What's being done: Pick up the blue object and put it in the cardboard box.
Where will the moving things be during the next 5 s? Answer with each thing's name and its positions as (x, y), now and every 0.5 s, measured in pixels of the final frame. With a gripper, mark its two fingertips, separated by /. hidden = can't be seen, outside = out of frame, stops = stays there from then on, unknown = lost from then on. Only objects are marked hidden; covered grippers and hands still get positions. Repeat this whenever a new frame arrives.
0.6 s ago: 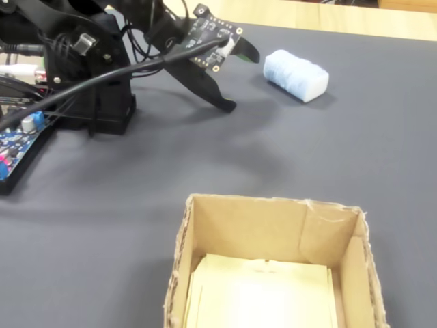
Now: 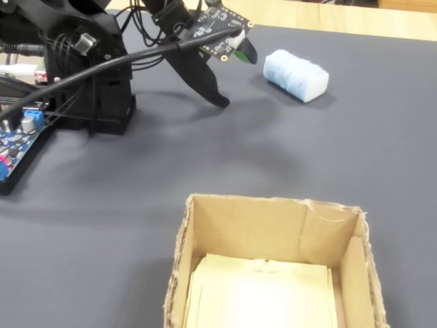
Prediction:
light blue yarn-wrapped block: (296, 76) (296, 76) (296, 76) (299, 76) (303, 76) (305, 76) (300, 77) (277, 117) (263, 197) (277, 256) (285, 292)
black robot gripper: (226, 105)/(255, 62) (244, 93)/(274, 56) (261, 81)/(293, 50) (276, 83)/(308, 57) (292, 83)/(311, 70) (314, 68)/(303, 81) (321, 64)/(290, 90) (296, 113)/(265, 125) (288, 154)/(259, 162) (323, 93)/(288, 131) (326, 68)/(287, 119)

